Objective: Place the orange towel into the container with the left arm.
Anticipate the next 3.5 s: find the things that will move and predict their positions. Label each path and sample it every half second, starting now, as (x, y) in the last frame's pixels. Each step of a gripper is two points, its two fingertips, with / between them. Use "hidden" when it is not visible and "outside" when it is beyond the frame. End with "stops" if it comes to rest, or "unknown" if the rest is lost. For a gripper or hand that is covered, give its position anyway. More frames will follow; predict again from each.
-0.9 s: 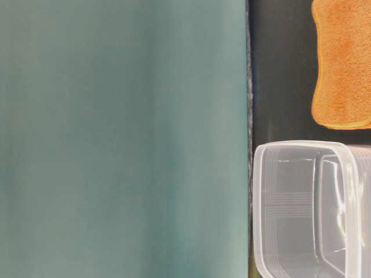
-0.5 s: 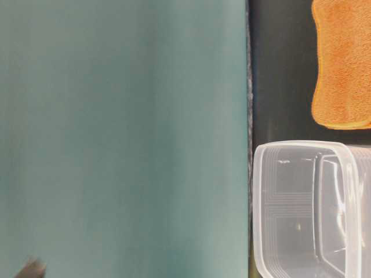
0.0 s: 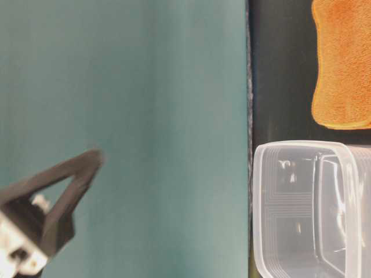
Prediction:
orange towel: (346, 63) (346, 63) (345, 63) (273, 73) (201, 83) (153, 127) (246, 218) (268, 215)
robot gripper: (101, 156)/(96, 151) (234, 60)/(232, 52) (365, 41)/(363, 31) (273, 62)/(272, 53) (182, 83)/(181, 75) (123, 140)/(122, 133) (226, 243)/(224, 236) (252, 233)/(249, 226)

